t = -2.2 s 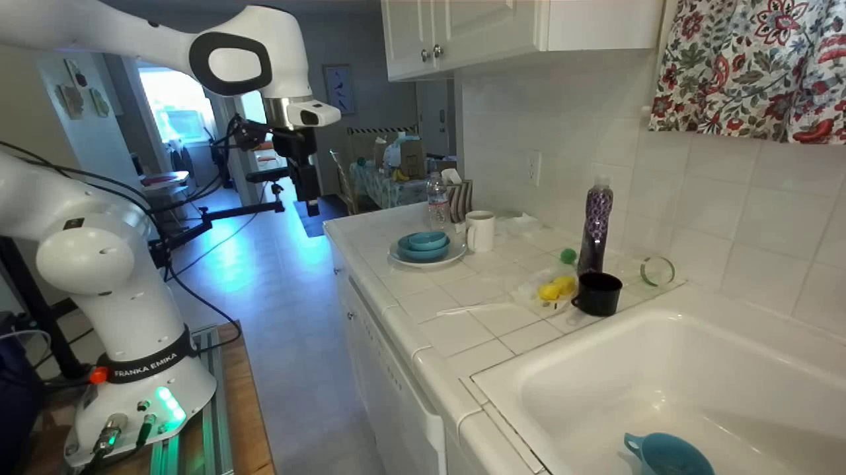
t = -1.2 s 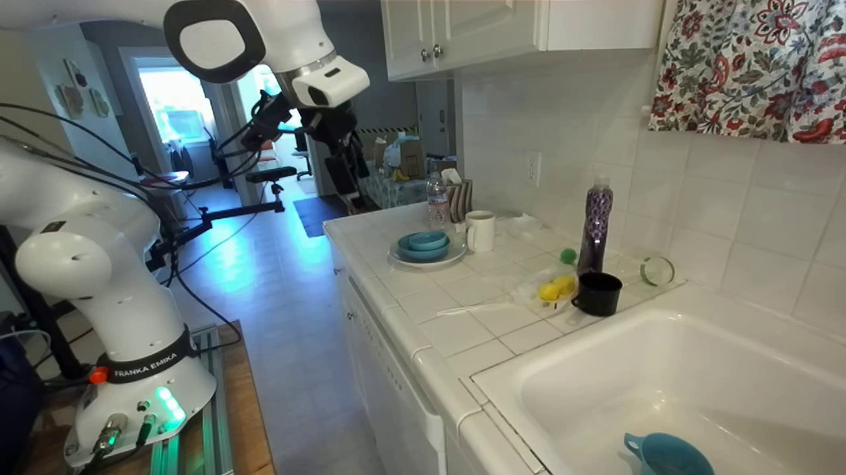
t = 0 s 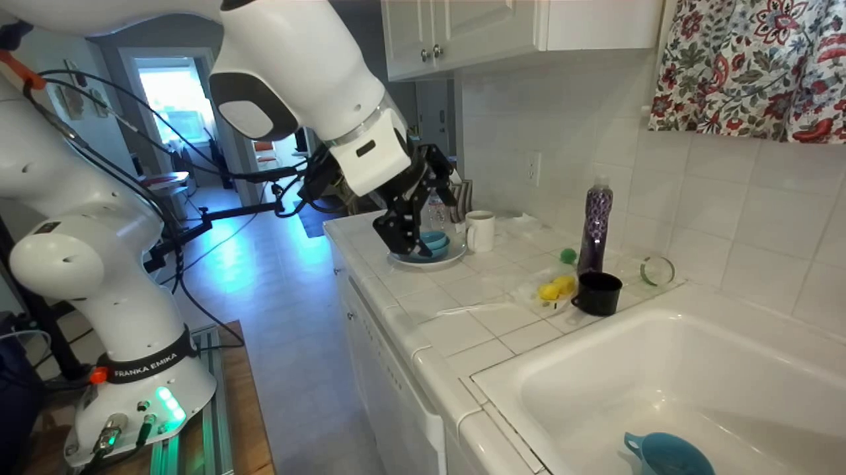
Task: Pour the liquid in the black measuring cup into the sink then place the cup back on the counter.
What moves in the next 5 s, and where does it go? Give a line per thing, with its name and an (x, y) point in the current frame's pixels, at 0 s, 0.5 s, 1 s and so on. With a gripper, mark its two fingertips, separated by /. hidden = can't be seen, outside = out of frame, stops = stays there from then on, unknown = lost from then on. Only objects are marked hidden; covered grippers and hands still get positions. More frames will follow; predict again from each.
gripper: (429, 255)/(453, 209) (478, 272)/(509, 220) (519, 273)/(552, 226) (534, 327)/(570, 286) (536, 337)/(573, 297) (539, 330)/(575, 291) (549, 323)/(582, 284) (554, 311)/(582, 274) (557, 301)/(583, 263) (555, 312)/(581, 274) (559, 320)/(585, 280)

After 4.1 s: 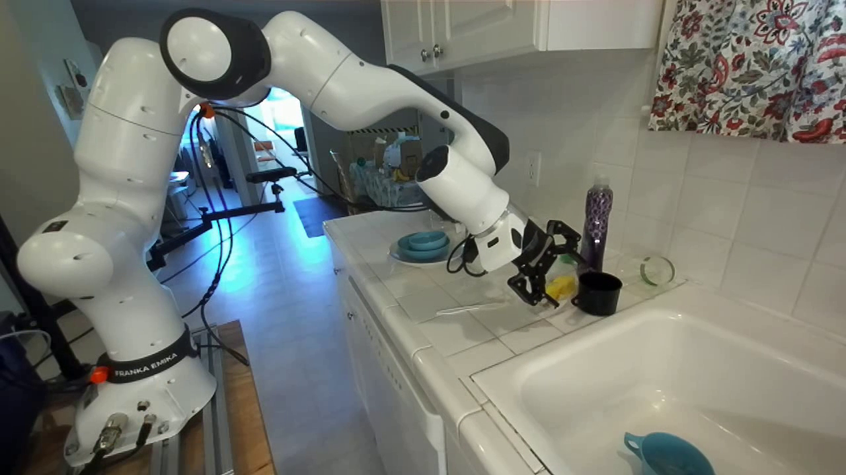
black measuring cup: (598, 294) (598, 294) (598, 294) (598, 294) (598, 294) (598, 294) (598, 294) (600, 293) (603, 290) (613, 287) (636, 289)
gripper: (557, 303)/(582, 265) (555, 313)/(582, 275) (558, 321)/(584, 281) (575, 308)/(603, 266) (567, 310)/(595, 270) (563, 316)/(589, 277) (576, 317)/(599, 279) (587, 307)/(600, 285) (598, 293)/(601, 288) (611, 278)/(613, 274) (636, 268)/(638, 263)

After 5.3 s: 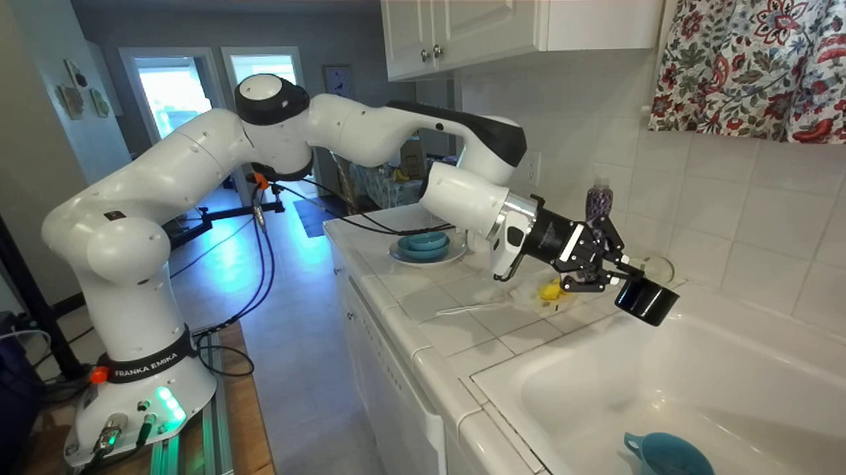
black measuring cup: (645, 298) (622, 356) (617, 376) (625, 375) (634, 365) (630, 370) (629, 373) (618, 367) (610, 347) (603, 329) (611, 314)
gripper: (636, 279)/(639, 274) (609, 333)/(613, 328) (604, 345)/(608, 340) (615, 321)/(619, 316) (628, 299)/(630, 295) (624, 303)/(625, 301) (624, 304)/(624, 302) (618, 301)/(619, 299) (602, 291)/(605, 288) (591, 284)/(595, 280) (593, 283)/(597, 278)

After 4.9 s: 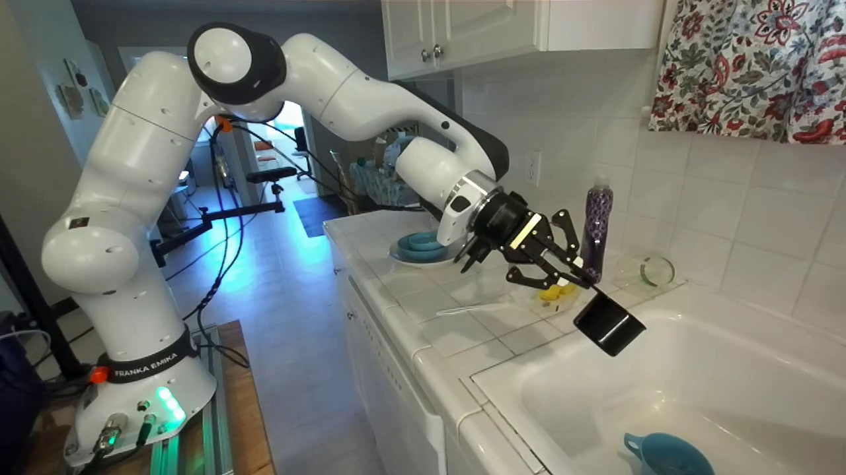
black measuring cup: (608, 321) (633, 274) (633, 268) (615, 264) (608, 258) (612, 253) (614, 250) (615, 250) (613, 248) (608, 230) (609, 224)
gripper: (591, 286)/(595, 282) (610, 250)/(613, 245) (610, 244)/(613, 239) (584, 237)/(586, 232) (575, 234)/(577, 229) (583, 227)/(585, 222) (582, 229)/(583, 224) (581, 230)/(583, 225) (575, 224)/(577, 219) (580, 212)/(581, 208) (587, 206)/(587, 202)

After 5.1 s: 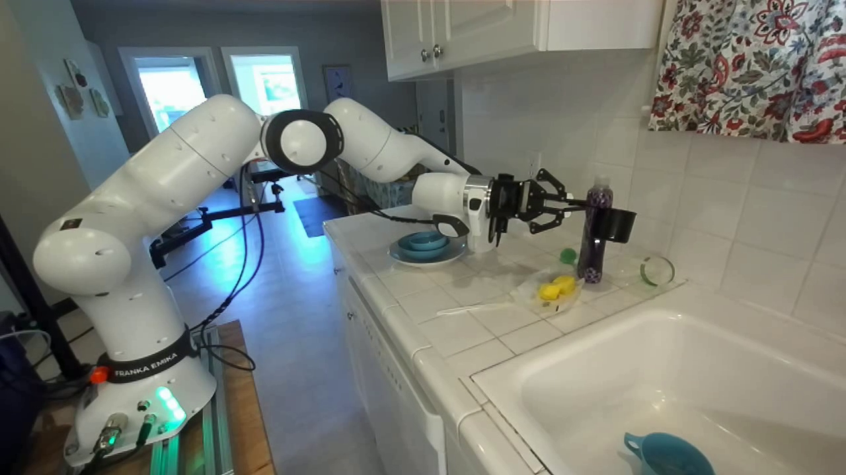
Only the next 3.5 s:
black measuring cup: (609, 223) (604, 231) (594, 249) (581, 268) (569, 284) stops
gripper: (586, 206)/(587, 202) (583, 212)/(583, 208) (572, 231)/(573, 227) (561, 250)/(563, 245) (552, 255)/(556, 245) (542, 256)/(555, 224) (538, 237)/(549, 191) (537, 236)/(547, 190)

